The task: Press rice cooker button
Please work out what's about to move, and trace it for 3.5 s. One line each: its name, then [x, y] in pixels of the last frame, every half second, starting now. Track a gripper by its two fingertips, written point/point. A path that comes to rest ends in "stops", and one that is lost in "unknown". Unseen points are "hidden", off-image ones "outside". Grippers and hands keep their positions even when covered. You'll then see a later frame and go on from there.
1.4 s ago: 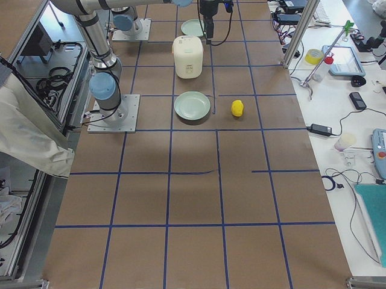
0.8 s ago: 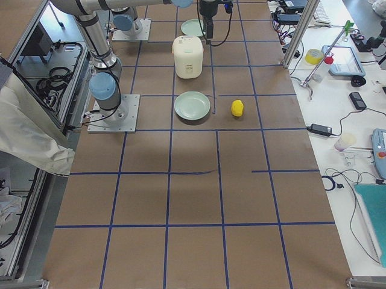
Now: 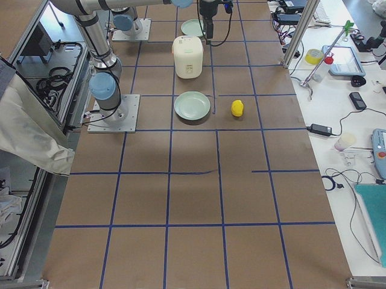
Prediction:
cream rice cooker: [188, 57] [188, 57] [188, 57] [188, 57] [188, 57] [188, 57] [188, 54] [188, 47]
black robot gripper: [208, 44]/[209, 42] [201, 45]/[202, 43] [194, 46]/[194, 45] [187, 48]/[187, 46] [189, 48]/[189, 46] [191, 49]/[191, 47] [197, 48]/[197, 46] [206, 45]/[207, 43]

